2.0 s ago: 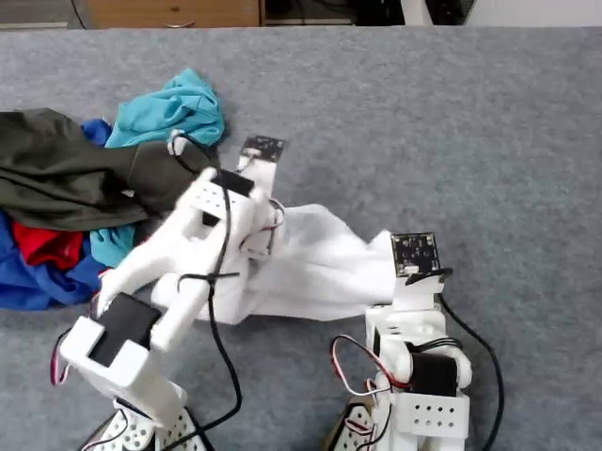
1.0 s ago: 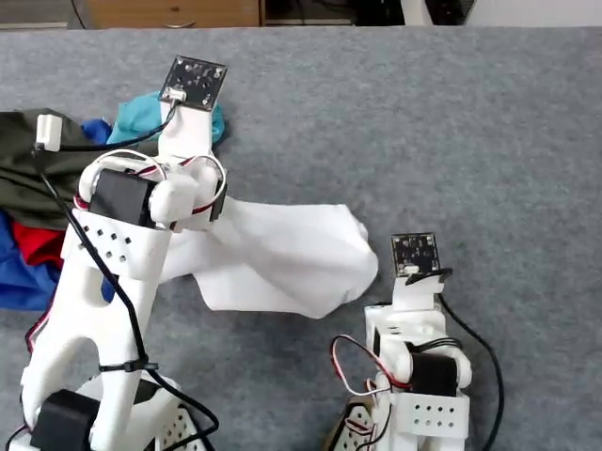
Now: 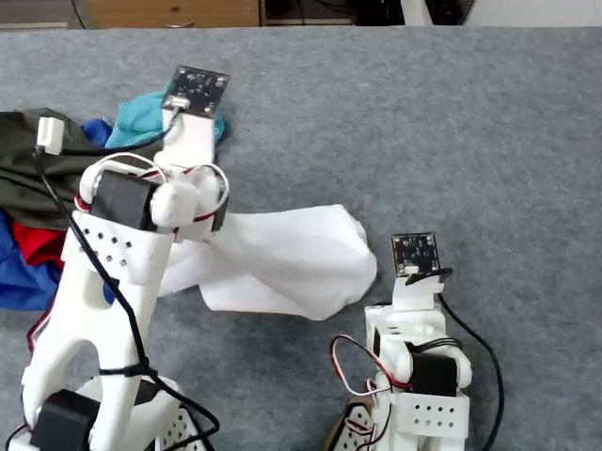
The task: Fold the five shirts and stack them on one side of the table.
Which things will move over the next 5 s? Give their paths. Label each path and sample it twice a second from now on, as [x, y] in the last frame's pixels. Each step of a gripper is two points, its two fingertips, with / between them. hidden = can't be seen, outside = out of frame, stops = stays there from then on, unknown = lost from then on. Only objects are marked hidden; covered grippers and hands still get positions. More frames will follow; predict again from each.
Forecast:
white shirt: [268, 260] [268, 258] [268, 255] [270, 254] [286, 261] [286, 259] [279, 256] [273, 260] stops
left gripper: [198, 230]/[206, 232] [206, 225]/[214, 227] [213, 219]/[220, 222] [227, 220]/[234, 223] [280, 243]/[287, 246] [279, 240]/[288, 243] [242, 221]/[251, 225] [226, 235]/[246, 239] stops

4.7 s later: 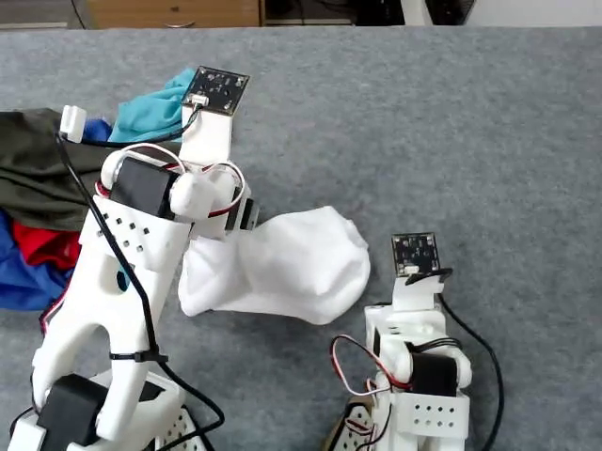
left gripper: [224, 235]/[245, 239] [224, 235]/[245, 239] [221, 236]/[243, 240] [217, 239]/[239, 243] [213, 241]/[235, 245] [213, 241]/[235, 245] [213, 241]/[235, 245] [213, 241]/[235, 245] [213, 241]/[235, 245] [213, 241]/[235, 245] [201, 243]/[223, 245]

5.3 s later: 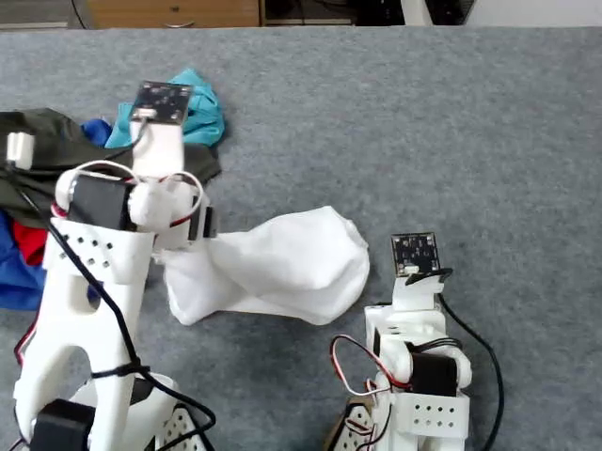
white shirt: [267, 265] [264, 269] [267, 270] [269, 271] [272, 272] [289, 267] [277, 264] stops
left gripper: [182, 244]/[206, 244] [179, 251]/[200, 252] [194, 264]/[216, 265] [209, 277]/[232, 278] [224, 289]/[248, 290] [266, 254]/[336, 249] [208, 230]/[292, 208] [185, 233]/[261, 212] [202, 240]/[274, 224] [200, 240]/[274, 221] [190, 239]/[262, 214]
right gripper: [403, 327]/[391, 325] [403, 327]/[391, 325] [403, 327]/[391, 325] [403, 327]/[391, 325] [403, 327]/[391, 325] [403, 327]/[391, 325] [403, 327]/[391, 325] [405, 314]/[383, 290] [387, 294]/[358, 267] [354, 274]/[325, 268] [327, 250]/[318, 250]

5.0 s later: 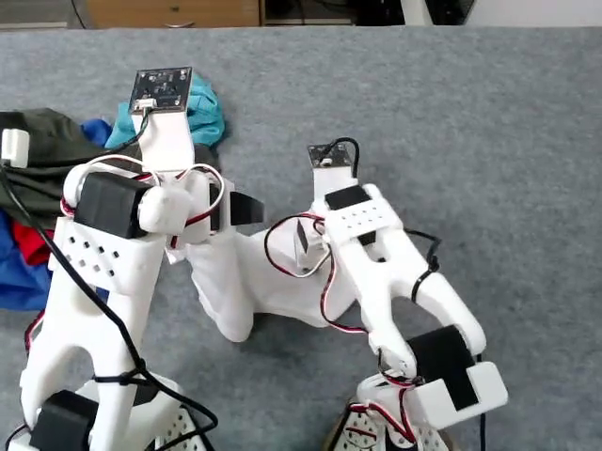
white shirt: [273, 265] [272, 265] [363, 246] [381, 249] stops
teal shirt: [155, 155] [155, 155] [155, 155] [155, 155] [135, 156] [74, 165] [37, 182] [35, 188] stops
dark olive shirt: [89, 173] [89, 173] [89, 173] [89, 173] [68, 171] [29, 176] [21, 185] [27, 183] stops
blue shirt: [52, 252] [52, 252] [52, 252] [52, 252] [47, 261] [27, 289] [17, 308] [16, 313] stops
red shirt: [47, 243] [47, 243] [47, 243] [47, 243] [35, 241] [8, 243] hidden hidden hidden hidden hidden
left gripper: [190, 239]/[262, 214] [190, 239]/[262, 214] [179, 229]/[255, 201] [182, 211]/[239, 187] [132, 188]/[174, 170] [40, 187]/[77, 169] [21, 186]/[60, 158] [109, 213]/[152, 193] [202, 290]/[243, 287] [221, 302]/[260, 296] [229, 304]/[263, 299]
right gripper: [327, 250]/[318, 250] [343, 235]/[336, 235] [474, 213]/[467, 211] [492, 226]/[484, 224] [488, 242]/[479, 240] [478, 252]/[468, 249] [415, 250]/[405, 250] [357, 244]/[345, 246] [410, 256]/[395, 258] [532, 298]/[520, 297] [563, 340]/[551, 337]

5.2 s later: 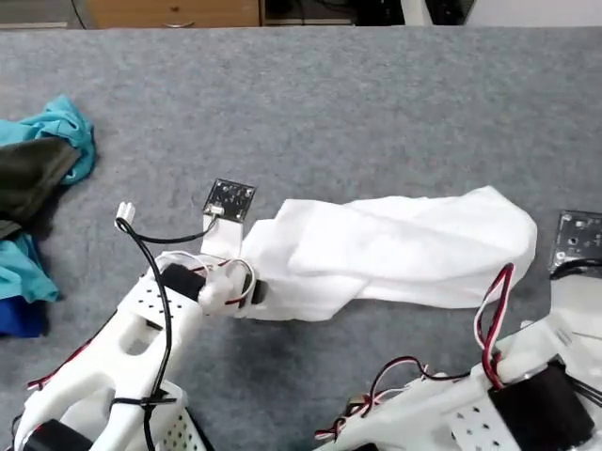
left gripper: [229, 303]/[261, 298] [231, 303]/[261, 295] [228, 311]/[253, 308] [225, 319]/[245, 321] [229, 312]/[245, 313] [233, 304]/[245, 306] [200, 294]/[212, 295] [141, 282]/[158, 283] [224, 314]/[254, 311] [227, 312]/[263, 305] [228, 314]/[258, 309]
right gripper: [550, 356]/[539, 354] [544, 354]/[532, 352] [541, 355]/[530, 353] [539, 355]/[528, 353] [544, 357]/[532, 355] [548, 359]/[537, 357] [528, 330]/[514, 329] [491, 279]/[472, 280] [468, 263]/[432, 275] [467, 265]/[430, 278] [466, 266]/[429, 279]

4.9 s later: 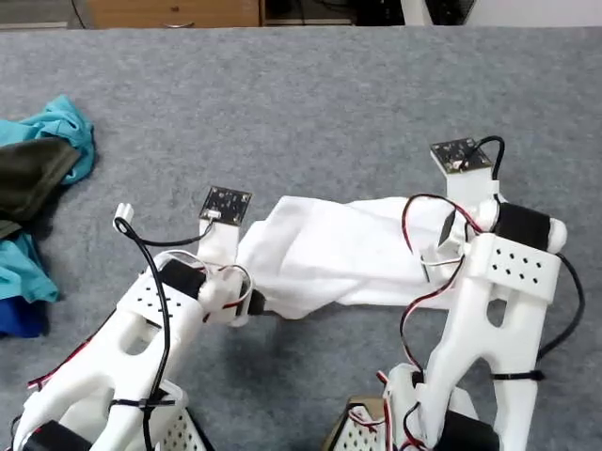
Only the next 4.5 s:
white shirt: [378, 253] [378, 253] [378, 253] [378, 253] [378, 253] [378, 253] [372, 254] [348, 264] [339, 269] [339, 270]
left gripper: [227, 314]/[260, 308] [232, 314]/[252, 312] [228, 303]/[238, 305] [167, 290]/[182, 292] [223, 312]/[251, 307] [233, 302]/[254, 299] [223, 287]/[230, 289] [159, 273]/[167, 275] [133, 272]/[141, 275] [135, 274]/[143, 277]
right gripper: [467, 265]/[430, 278] [462, 272]/[425, 284] [458, 278]/[422, 290] [463, 282]/[428, 291] [463, 284]/[427, 294] [463, 283]/[428, 292] [462, 281]/[427, 291] [416, 237]/[389, 248] [377, 212]/[358, 220] [362, 213]/[350, 219]

